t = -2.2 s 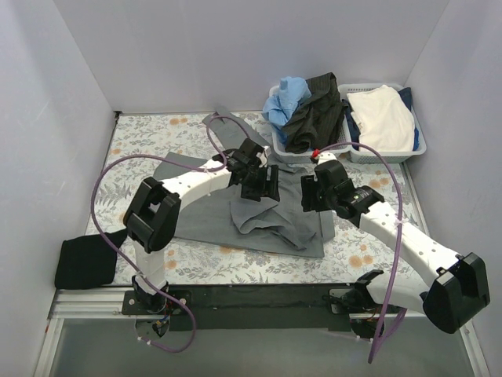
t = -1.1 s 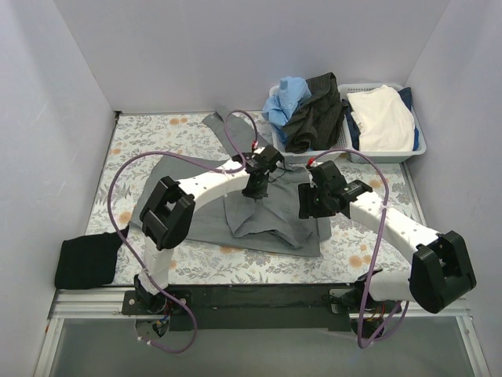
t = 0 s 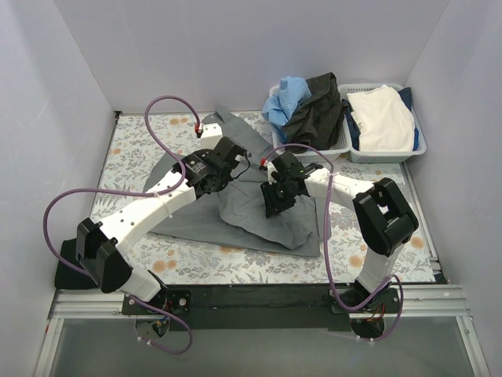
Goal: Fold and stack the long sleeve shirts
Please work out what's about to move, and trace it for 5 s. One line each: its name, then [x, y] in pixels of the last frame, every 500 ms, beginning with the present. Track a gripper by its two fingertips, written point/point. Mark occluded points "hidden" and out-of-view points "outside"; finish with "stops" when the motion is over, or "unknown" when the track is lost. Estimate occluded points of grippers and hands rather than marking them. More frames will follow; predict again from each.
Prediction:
robot's left gripper: [215, 174]/[217, 174] [216, 170]/[218, 169] [217, 163]/[219, 163] [207, 136]/[209, 135] [220, 121]/[222, 120] [229, 119]/[231, 118] [227, 120]/[229, 120] [226, 120]/[228, 119] [219, 123]/[221, 122] [206, 150]/[207, 149] [189, 178]/[191, 176]
robot's right gripper: [267, 215]/[274, 212] [276, 209]/[282, 207] [279, 204]/[279, 204] [276, 184]/[291, 179] [291, 211]/[291, 211] [274, 230]/[274, 230] [279, 217]/[279, 217] [292, 217]/[292, 217] [289, 219]/[289, 219] [299, 200]/[299, 200] [276, 216]/[276, 216]

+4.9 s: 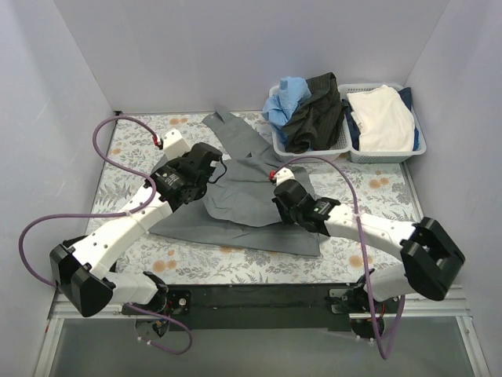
grey long sleeve shirt: [235, 198] [235, 198] [234, 198] [241, 205] [248, 212] [249, 213] [247, 212] [247, 214] [246, 220] [245, 221] [243, 217]
robot's left gripper: [193, 171]/[195, 169] [169, 187]/[173, 184] [148, 190]/[168, 172] [193, 152]/[213, 141] [179, 160]/[195, 152] [179, 169]/[193, 163] [179, 170]/[180, 169] [171, 182]/[172, 182] [158, 201]/[160, 200] stops
robot's right gripper: [284, 211]/[284, 211] [279, 220]/[279, 220] [279, 220]/[279, 220] [298, 246]/[299, 246] [302, 181]/[313, 180] [306, 177]/[316, 178] [305, 180]/[316, 179] [298, 175]/[311, 174] [296, 189]/[305, 188] [292, 184]/[304, 183] [283, 174]/[290, 174]

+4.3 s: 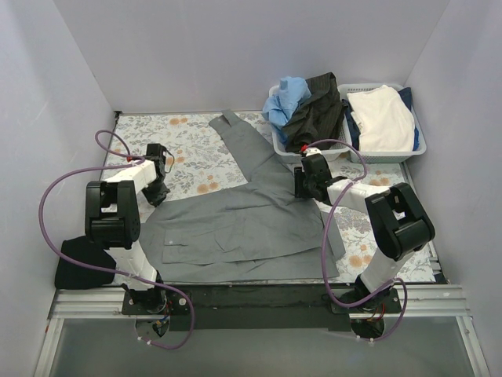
grey long sleeve shirt: [246, 222] [244, 219] [242, 215] [241, 213] [244, 219] [245, 224] [247, 227] stops
robot's left gripper: [155, 205]/[156, 205] [156, 199]/[158, 199] [156, 196]/[158, 196] [155, 172]/[156, 172] [156, 198]/[158, 197] [155, 210]/[158, 208] [148, 204]/[161, 193] [167, 201]/[177, 192] [174, 206]/[186, 196] [199, 181]/[214, 173] [253, 168]/[269, 166]
robot's right gripper: [296, 191]/[306, 190] [284, 178]/[295, 176] [288, 176]/[288, 176] [294, 155]/[294, 155] [301, 171]/[301, 171] [305, 210]/[305, 210] [308, 228]/[315, 226] [310, 211]/[319, 209] [286, 213]/[291, 212] [282, 198]/[289, 195] [304, 172]/[312, 171]

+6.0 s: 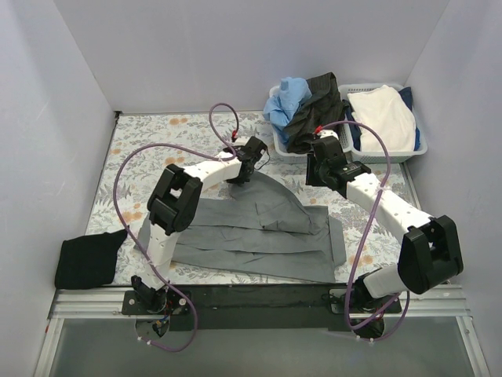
grey long sleeve shirt: [244, 232] [242, 228] [242, 229] [241, 227] [241, 237] [240, 239] [240, 239] [240, 235] [239, 232] [234, 228] [206, 205]
robot's left gripper: [231, 180]/[233, 180] [221, 158]/[223, 158] [212, 171]/[214, 171] [218, 160]/[220, 159] [206, 198]/[208, 197] [186, 222]/[188, 220] [173, 223]/[186, 214] [207, 206]/[224, 200] [255, 203]/[272, 206] [261, 217]/[277, 222] [216, 189]/[234, 186]
robot's right gripper: [308, 178]/[315, 178] [304, 183]/[310, 183] [289, 190]/[294, 189] [282, 206]/[285, 205] [298, 219]/[302, 219] [299, 202]/[304, 201] [278, 225]/[282, 224] [289, 234]/[294, 232] [287, 205]/[295, 203] [318, 187]/[327, 188] [317, 190]/[325, 191]

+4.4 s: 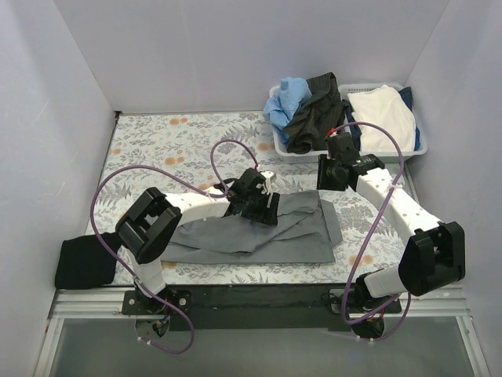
grey long sleeve shirt: [238, 231] [209, 208] [189, 184] [198, 173] [200, 170] [202, 173] [210, 177] [224, 181] [237, 186] [244, 192] [248, 200]
robot's left gripper: [261, 218]/[277, 223] [222, 190]/[239, 188] [205, 160]/[221, 153] [201, 146]/[221, 136] [135, 163]/[154, 144] [127, 173]/[144, 151] [137, 176]/[153, 156] [172, 185]/[191, 171] [186, 187]/[204, 173] [185, 191]/[204, 178] [187, 192]/[205, 179]
robot's right gripper: [318, 187]/[327, 187] [317, 190]/[326, 191] [305, 191]/[313, 191] [255, 197]/[262, 194] [202, 194]/[207, 190] [185, 212]/[190, 208] [222, 225]/[227, 221] [268, 217]/[274, 215] [227, 192]/[232, 189] [236, 217]/[241, 214] [247, 231]/[250, 227]

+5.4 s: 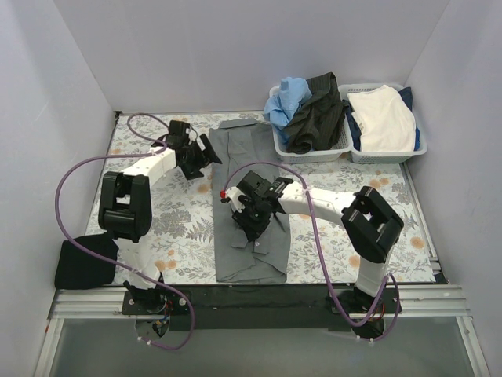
grey long sleeve shirt: [249, 200] [249, 199] [247, 192] [246, 190] [246, 190] [246, 190] [246, 190] [246, 190] [245, 193] [243, 201] [243, 208]
robot's left gripper: [204, 175]/[222, 162] [225, 171]/[243, 161] [225, 160]/[243, 152] [217, 162]/[238, 154] [195, 185]/[219, 175] [201, 228]/[220, 214] [211, 242]/[226, 226] [214, 249]/[221, 241] [219, 250]/[220, 249] [214, 261]/[215, 260] [214, 241]/[215, 240]
robot's right gripper: [249, 240]/[251, 236] [240, 248]/[244, 240] [252, 240]/[253, 239] [254, 244]/[259, 237] [281, 228]/[297, 222] [279, 236]/[294, 233] [273, 242]/[284, 241] [272, 242]/[278, 242] [278, 242]/[278, 242] [282, 252]/[282, 252] [274, 235]/[274, 235]

